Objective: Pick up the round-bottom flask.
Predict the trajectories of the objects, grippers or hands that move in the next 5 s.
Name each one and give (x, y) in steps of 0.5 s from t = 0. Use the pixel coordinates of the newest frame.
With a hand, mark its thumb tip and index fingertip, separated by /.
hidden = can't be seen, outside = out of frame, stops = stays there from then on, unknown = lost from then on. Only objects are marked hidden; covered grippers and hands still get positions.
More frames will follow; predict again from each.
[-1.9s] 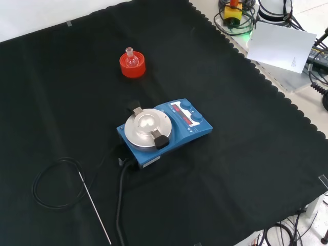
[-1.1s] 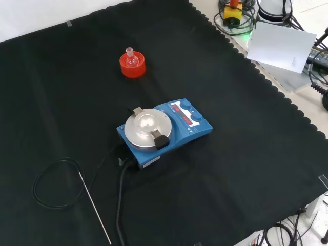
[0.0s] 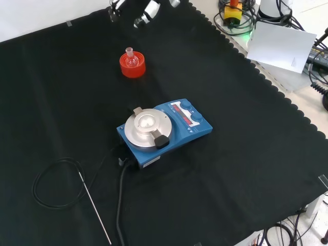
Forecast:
five-fingered robot hand: (136, 26)/(113, 20) (140, 33)/(118, 28) (139, 38)/(117, 33) (137, 44)/(117, 39) (135, 45)/(115, 40) (138, 47)/(117, 42) (138, 49)/(116, 44) (137, 50)/(114, 46) (136, 52)/(113, 48) (137, 54)/(119, 51) (137, 54)/(120, 52)

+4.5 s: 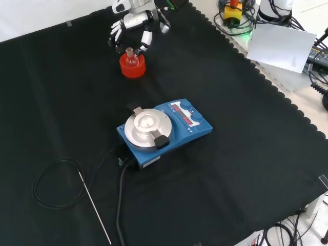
five-fingered robot hand: (137, 54)/(119, 51) (137, 54)/(120, 52) (136, 53)/(121, 51) (136, 52)/(123, 50) (135, 51)/(125, 49) (138, 51)/(123, 48) (140, 51)/(122, 48) (141, 51)/(124, 49) (142, 52)/(124, 50) (142, 53)/(125, 52) (141, 52)/(127, 50)

